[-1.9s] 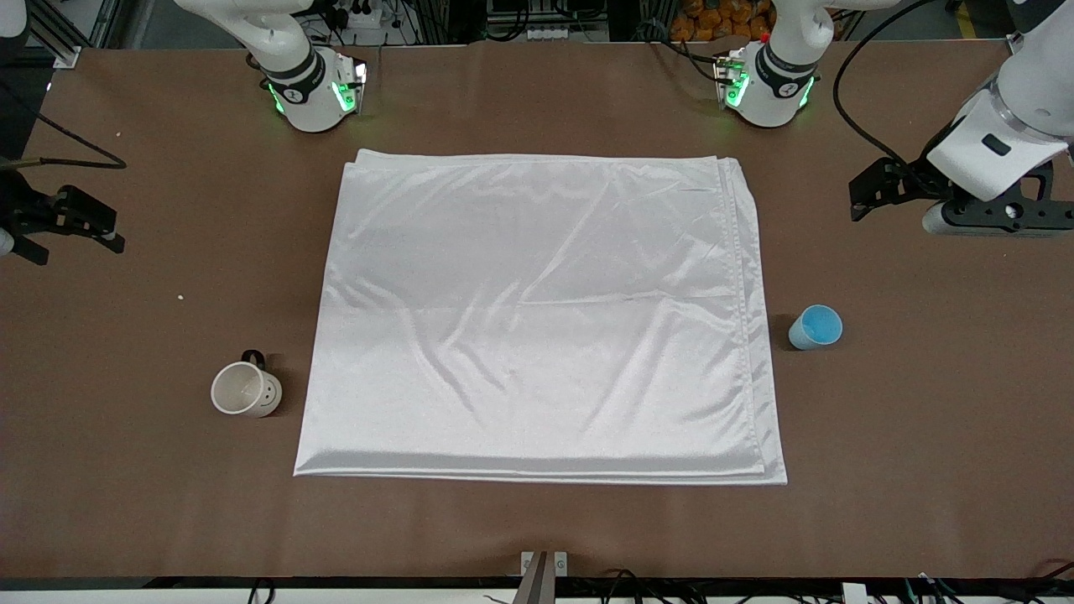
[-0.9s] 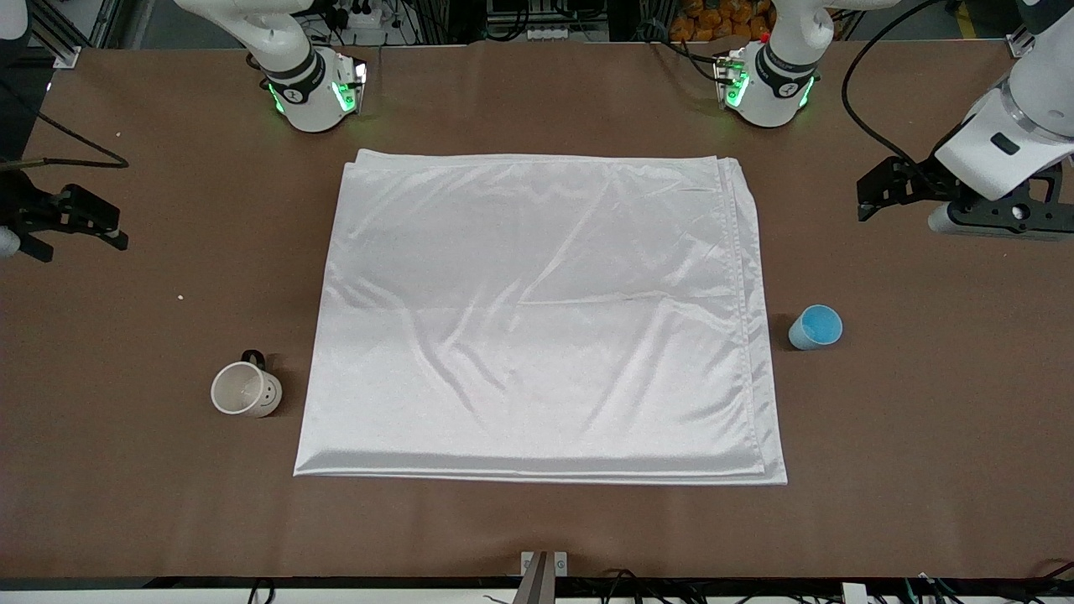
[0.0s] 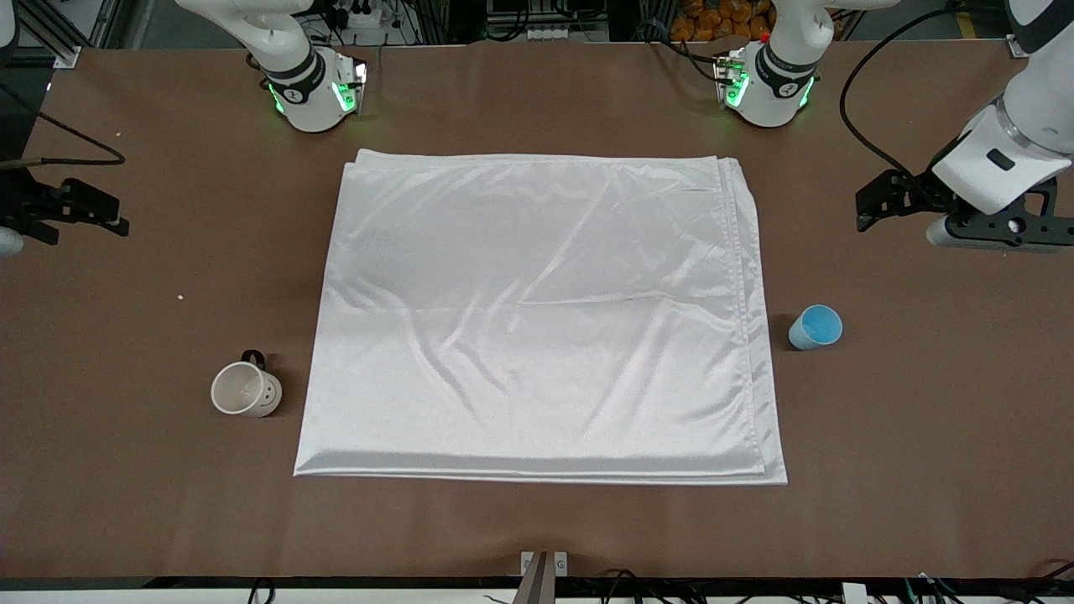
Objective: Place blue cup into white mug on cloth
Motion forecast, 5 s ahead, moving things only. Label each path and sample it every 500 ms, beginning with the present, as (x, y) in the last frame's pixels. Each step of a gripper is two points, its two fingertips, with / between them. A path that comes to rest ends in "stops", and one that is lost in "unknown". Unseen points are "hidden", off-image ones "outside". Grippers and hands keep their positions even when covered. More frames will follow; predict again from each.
white mug with black handle: (247, 388) (247, 388) (247, 388) (247, 388) (247, 388) (247, 388) (247, 388) (247, 388) (248, 388) (252, 389) (285, 392)
robot's left gripper: (861, 228)/(930, 232) (842, 261)/(905, 265) (834, 295)/(892, 296) (809, 317)/(861, 318) (796, 323)/(844, 324) (783, 327)/(828, 328) (780, 327)/(822, 328) (774, 328)/(813, 329) (775, 328)/(806, 329) (784, 330)/(797, 330) (797, 336)/(798, 336)
robot's right gripper: (60, 238)/(125, 230) (76, 241)/(137, 234) (104, 265)/(161, 259) (136, 288)/(189, 283) (174, 308)/(224, 302) (195, 331)/(242, 326) (217, 348)/(260, 344) (228, 357)/(263, 353) (239, 361)/(257, 360) (246, 363)/(255, 362) (260, 367)/(270, 365)

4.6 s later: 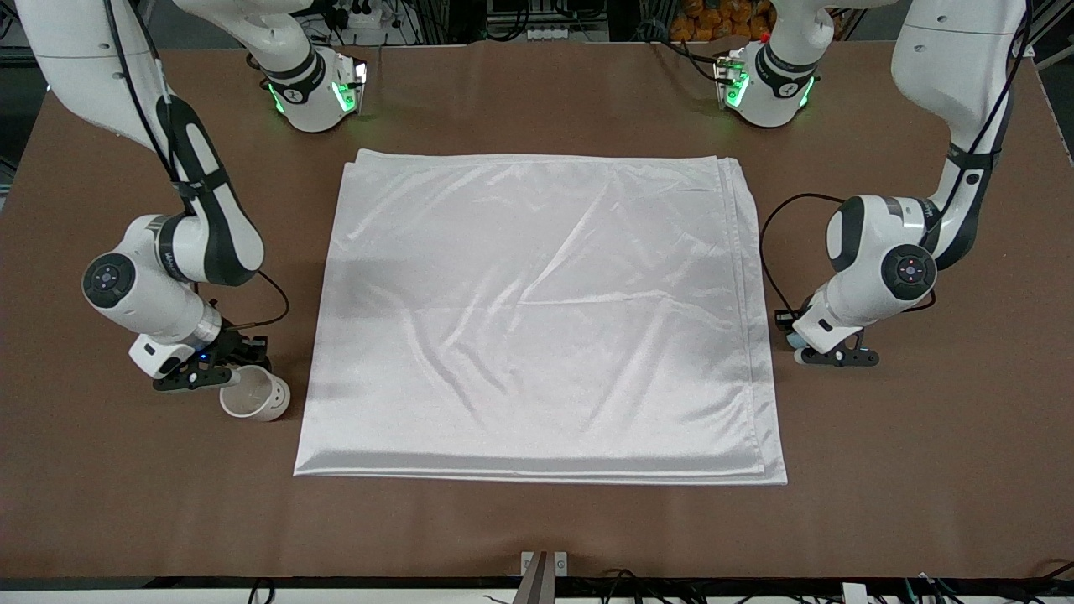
white mug with black handle: (255, 391) (292, 392) (343, 388) (435, 356) (509, 330) (531, 321) (540, 315) stops
blue cup: (814, 329) (823, 336) (838, 341) (871, 319) (883, 298) (875, 292) (863, 291) (833, 294) (767, 302) (683, 302) (598, 299)
robot's left gripper: (786, 331)/(796, 331) (798, 337)/(800, 337) (824, 341)/(826, 341) (860, 316)/(862, 316) (871, 289)/(873, 289) (858, 285)/(860, 285) (851, 285)/(853, 285) (819, 285)/(821, 285) (752, 296)/(754, 297) (657, 293)/(659, 293) (588, 290)/(590, 290)
robot's right gripper: (249, 365)/(259, 363) (261, 369)/(271, 367) (335, 360)/(345, 358) (429, 327)/(439, 324) (501, 305)/(510, 303) (536, 285)/(545, 283) (529, 287)/(543, 283) (494, 275)/(540, 268) (412, 249)/(469, 247) (262, 229)/(325, 241) (123, 226)/(191, 238)

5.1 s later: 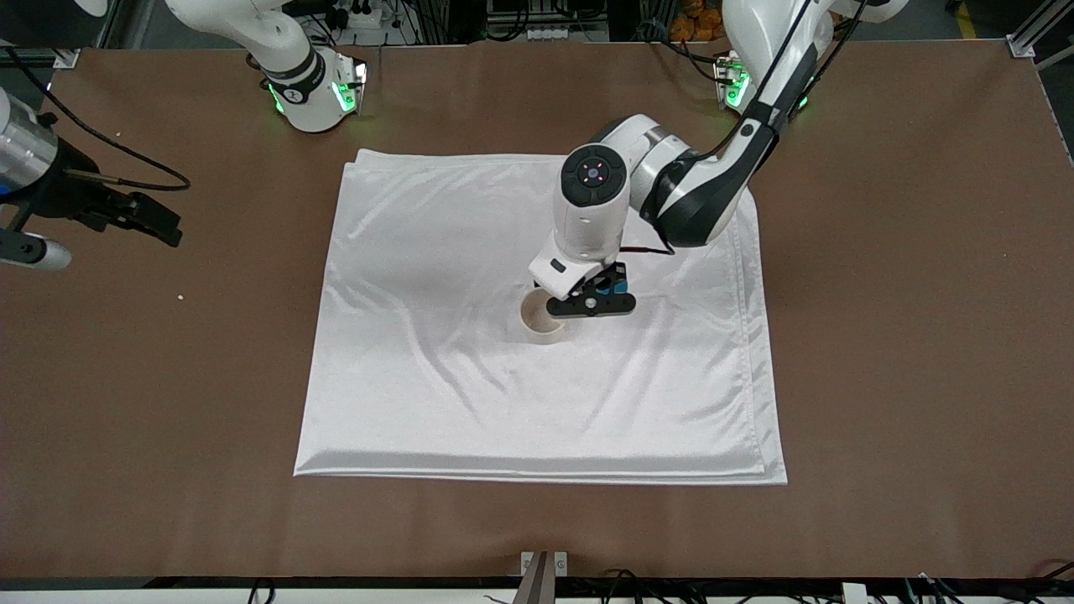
blue cup: (581, 299) (558, 305) (547, 309) stops
robot's left gripper: (581, 293)/(583, 292) (541, 300)/(543, 300) (536, 307)/(538, 307) (529, 307)/(530, 307) (527, 308)/(529, 308) (521, 307)/(531, 306) (506, 308)/(541, 306) (550, 298)/(602, 289) (655, 269)/(714, 264) (758, 231)/(823, 230) (808, 214)/(878, 210)
robot's right gripper: (107, 225)/(175, 239) (85, 221)/(152, 236) (81, 235)/(150, 245) (67, 242)/(137, 250) (28, 254)/(98, 259) (47, 258)/(117, 260) (47, 258)/(117, 260) (60, 245)/(128, 246) (80, 234)/(147, 230) (98, 224)/(164, 218) (89, 234)/(157, 227)

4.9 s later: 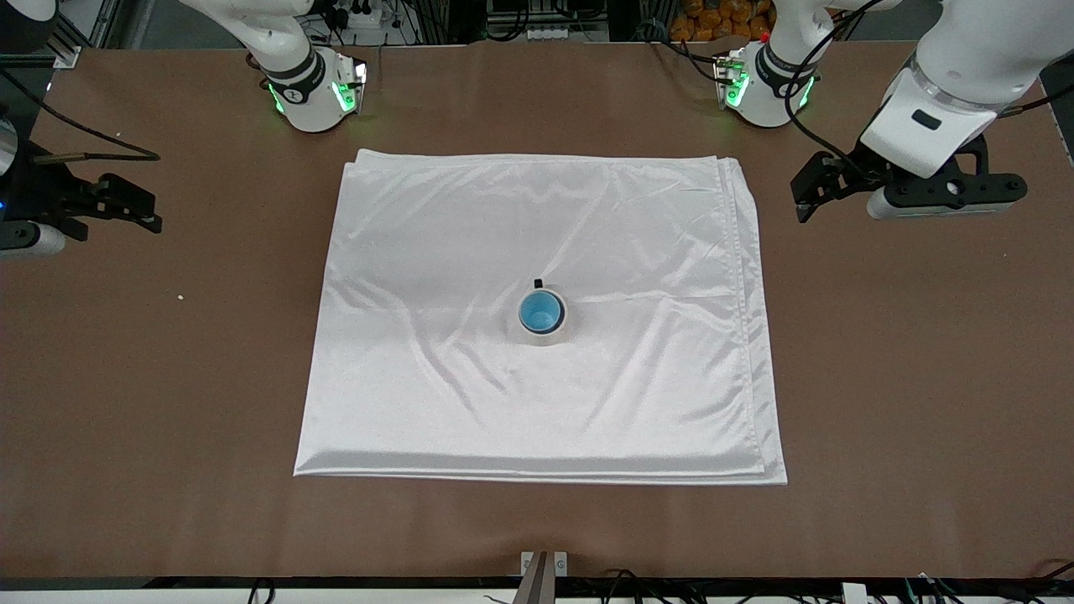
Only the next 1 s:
robot's left gripper: (802, 218)/(871, 215) (817, 212)/(887, 211) (828, 215)/(899, 215)

